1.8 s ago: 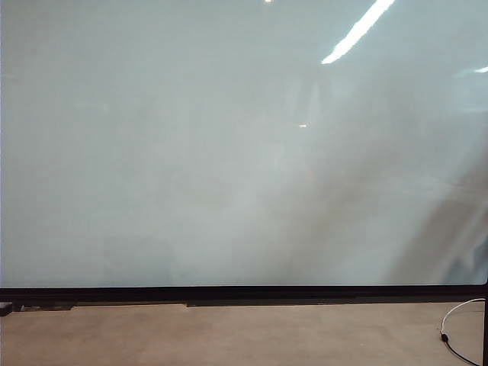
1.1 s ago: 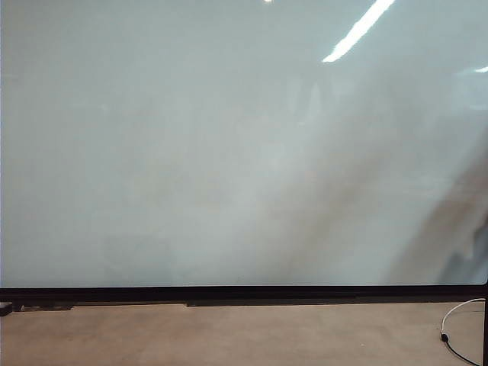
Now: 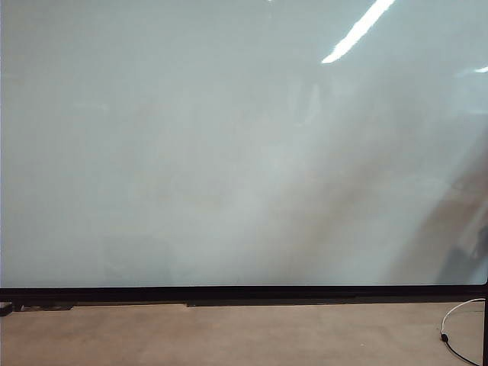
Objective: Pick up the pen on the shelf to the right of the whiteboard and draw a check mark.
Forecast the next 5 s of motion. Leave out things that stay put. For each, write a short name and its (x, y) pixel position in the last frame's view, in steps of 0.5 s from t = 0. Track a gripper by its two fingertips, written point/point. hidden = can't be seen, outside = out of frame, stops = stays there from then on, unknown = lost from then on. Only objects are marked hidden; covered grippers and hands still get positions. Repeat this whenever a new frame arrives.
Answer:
white marker pen with black tip: hidden hidden hidden hidden hidden hidden hidden hidden hidden (420, 117) (337, 126)
robot's right gripper: outside outside outside outside outside outside outside outside outside (437, 96)/(443, 96) (353, 113)/(357, 114)

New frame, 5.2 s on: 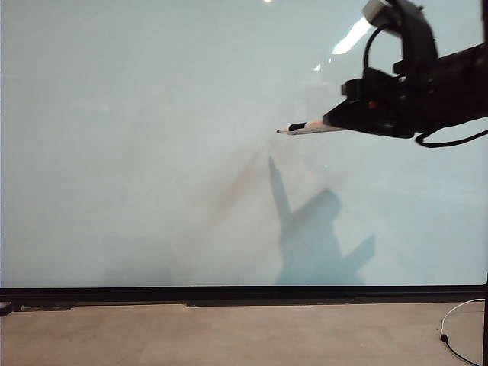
white marker pen with black tip: (317, 127) (312, 130) (315, 125) (317, 128) (322, 140) (329, 155) (331, 154) (334, 152) (344, 142) (355, 132) (368, 121)
robot's right gripper: (330, 116)/(334, 117) (321, 122)/(325, 122) (326, 116)/(330, 116) (329, 121)/(333, 121) (334, 134)/(338, 134) (341, 149)/(345, 149) (342, 151)/(347, 151) (348, 145)/(352, 145) (358, 129)/(362, 128) (367, 113)/(372, 112) (381, 93)/(385, 93)

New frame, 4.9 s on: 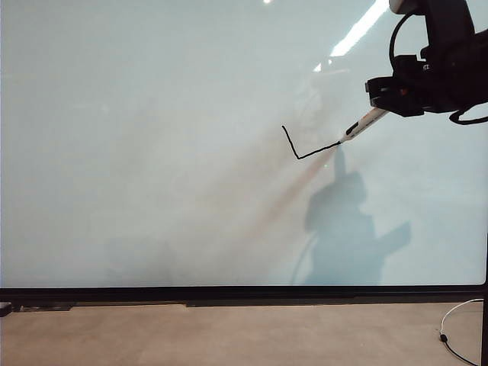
white marker pen with black tip: (368, 121) (372, 118) (382, 112) (396, 104) (402, 95) (433, 92) (464, 102) (481, 116) (482, 132) (484, 144) hidden
robot's right gripper: (379, 96)/(384, 96) (384, 92)/(388, 91) (393, 83)/(398, 82) (405, 72)/(410, 71) (407, 66)/(412, 66) (442, 54)/(448, 53) outside outside outside outside outside

